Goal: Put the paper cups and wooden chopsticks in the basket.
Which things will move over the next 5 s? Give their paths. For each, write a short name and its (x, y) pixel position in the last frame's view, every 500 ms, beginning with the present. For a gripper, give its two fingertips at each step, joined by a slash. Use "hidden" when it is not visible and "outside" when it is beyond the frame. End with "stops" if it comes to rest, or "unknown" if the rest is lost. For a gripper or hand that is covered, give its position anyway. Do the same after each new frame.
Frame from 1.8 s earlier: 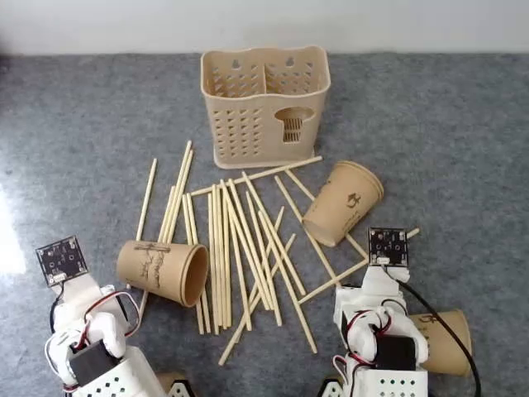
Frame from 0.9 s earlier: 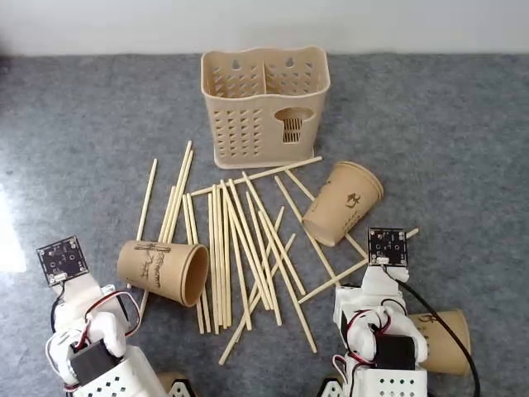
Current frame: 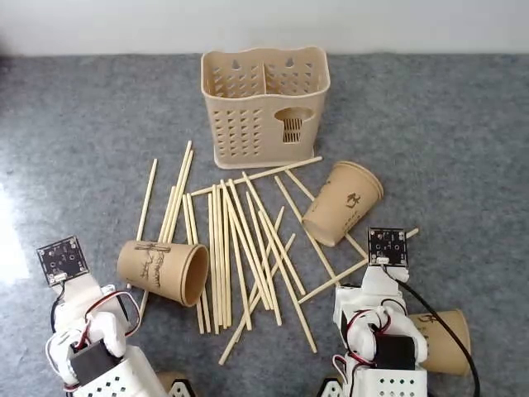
left gripper: (107, 304)/(99, 308) (116, 301)/(107, 304) (117, 281)/(106, 284) (144, 259)/(117, 265) (165, 262)/(117, 257) (162, 269)/(117, 251) (162, 270)/(117, 250) (163, 274)/(121, 252) (164, 277)/(124, 254) (162, 276)/(124, 254) (169, 274)/(136, 252)
right gripper: (365, 298)/(374, 298) (365, 298)/(374, 298) (365, 298)/(374, 298) (365, 295)/(375, 295) (370, 273)/(393, 281) (382, 280)/(421, 289) (415, 296)/(451, 310) (437, 312)/(468, 333) (438, 318)/(465, 341) (435, 317)/(453, 335) (435, 313)/(447, 326)

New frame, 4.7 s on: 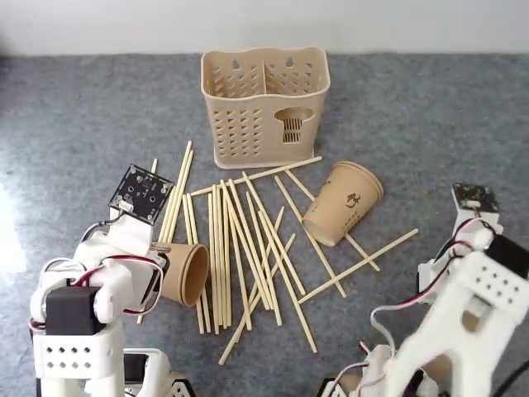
brown paper cup: (164, 271) (164, 272) (164, 272) (166, 270) (168, 268) (170, 265) (187, 255) (204, 234) (226, 241) (225, 249) (219, 257)
brown paper cup: (424, 343) (435, 330) (447, 318) (451, 313) (451, 313) (451, 313) (451, 308) (444, 290) (424, 271) (404, 257) (385, 245)
left gripper: (161, 275)/(124, 254) (174, 273)/(144, 252) (186, 272)/(165, 249) (188, 266)/(172, 247) (183, 258)/(171, 244) (177, 250)/(169, 242) (185, 236)/(179, 231) (197, 220)/(191, 216) (217, 229)/(210, 225) (212, 236)/(191, 232) (201, 240)/(162, 237)
right gripper: (435, 316)/(447, 332) (436, 310)/(446, 322) (437, 305)/(445, 312) (437, 303)/(445, 308) (437, 303)/(445, 308) (437, 303)/(445, 308) (436, 299)/(443, 304) (426, 283)/(434, 286) (403, 268)/(411, 268) (380, 262)/(389, 261) (358, 258)/(367, 256)

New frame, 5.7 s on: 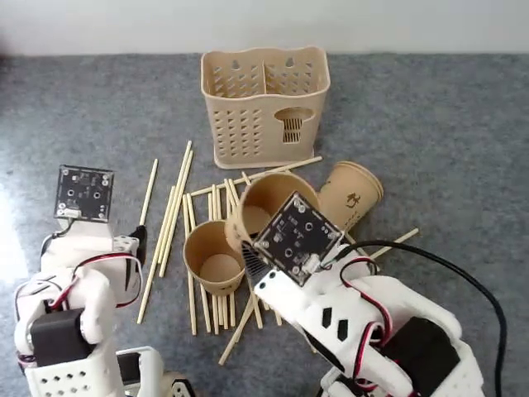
brown paper cup: (217, 257) (217, 257) (220, 259) (226, 262) (236, 268) stops
brown paper cup: (272, 214) (236, 219) (230, 236) (230, 254) (240, 263) stops
brown paper cup: (343, 203) (343, 203) (343, 203) (343, 203) (343, 203) (343, 204) (341, 205) (332, 207) (319, 209) (314, 208) (304, 204)
left gripper: (142, 232)/(101, 240) (123, 237)/(85, 248) (124, 237)/(86, 249) (124, 238)/(86, 249) (125, 240)/(88, 250) (126, 241)/(88, 251) (126, 241)/(88, 251) (126, 241)/(88, 251) (126, 241)/(88, 251) (126, 242)/(90, 252) (128, 246)/(93, 255)
right gripper: (248, 248)/(257, 241) (214, 259)/(222, 251) (210, 271)/(219, 263) (211, 280)/(224, 268) (275, 244)/(300, 227) (350, 195)/(381, 187) (346, 191)/(374, 186) (343, 186)/(368, 188) (339, 185)/(359, 192) (337, 184)/(352, 190) (340, 180)/(352, 187)

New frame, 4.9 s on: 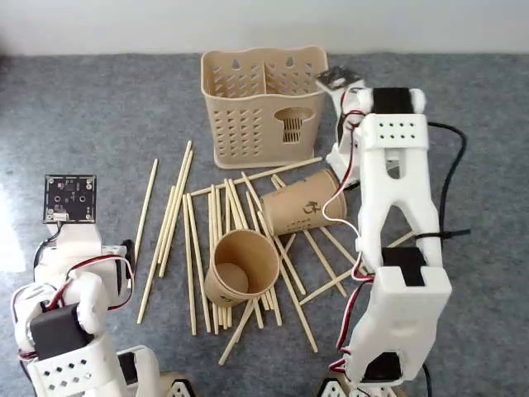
brown paper cup: (304, 203) (306, 208) (304, 208) (302, 207) (297, 206) (301, 210) (310, 217) (317, 227) (324, 240) (325, 255) (319, 269)
right gripper: (339, 179)/(350, 187) (342, 187)/(363, 189) (336, 190)/(358, 193) (327, 191)/(349, 197) (315, 197)/(329, 207) (330, 202)/(346, 207) (352, 209)/(371, 207) (353, 212)/(372, 212) (362, 212)/(379, 213) (361, 233)/(371, 242) (350, 244)/(367, 248)

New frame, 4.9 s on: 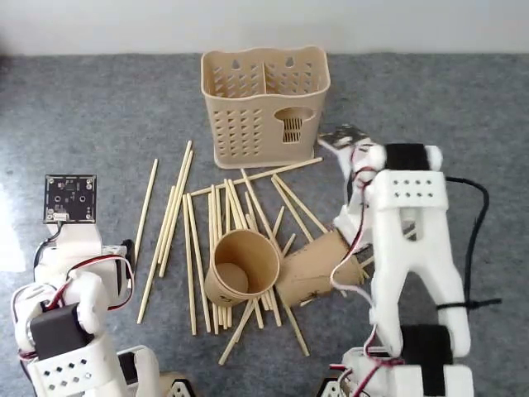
brown paper cup: (238, 270) (238, 270) (238, 270) (238, 270) (237, 270) (236, 270) (233, 270) (226, 270) (230, 270) (233, 269) (237, 269)
brown paper cup: (242, 265) (242, 265) (242, 265) (242, 265) (241, 265) (240, 265) (236, 265) (227, 265) (231, 265) (236, 265) (240, 265)
brown paper cup: (318, 268) (324, 272) (320, 277) (310, 286) (303, 290) (297, 294) (293, 295) (290, 288) (292, 291) stops
right gripper: (347, 245)/(364, 248) (361, 243)/(381, 245) (358, 253)/(377, 258) (340, 270)/(356, 284) (319, 283)/(335, 288) (299, 295)/(313, 293) (285, 301)/(298, 293) (282, 295)/(292, 286) (284, 294)/(294, 287) (294, 290)/(304, 280) (304, 285)/(314, 274)

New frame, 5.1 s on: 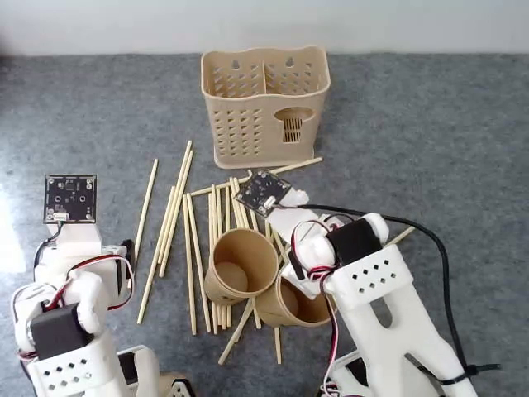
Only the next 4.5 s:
brown paper cup: (237, 269) (234, 268) (219, 262) (219, 262) (219, 263) (220, 264) (224, 268) (228, 272) (239, 272) (241, 273)
brown paper cup: (241, 265) (237, 264) (219, 259) (219, 259) (219, 259) (220, 260) (224, 265) (228, 269) (242, 268) (245, 268)
brown paper cup: (296, 294) (290, 299) (296, 276) (284, 247) (257, 238) (230, 255) (226, 265) (229, 265) (245, 264) (249, 263)
wooden chopstick: (272, 289) (272, 289) (282, 287) stops
right gripper: (306, 285)/(317, 273) (308, 285)/(317, 275) (317, 265)/(324, 257) (310, 235)/(317, 228) (283, 222)/(290, 215) (252, 237)/(259, 230) (245, 249)/(252, 241) (244, 251)/(255, 239) (253, 237)/(274, 221) (264, 240)/(280, 226)

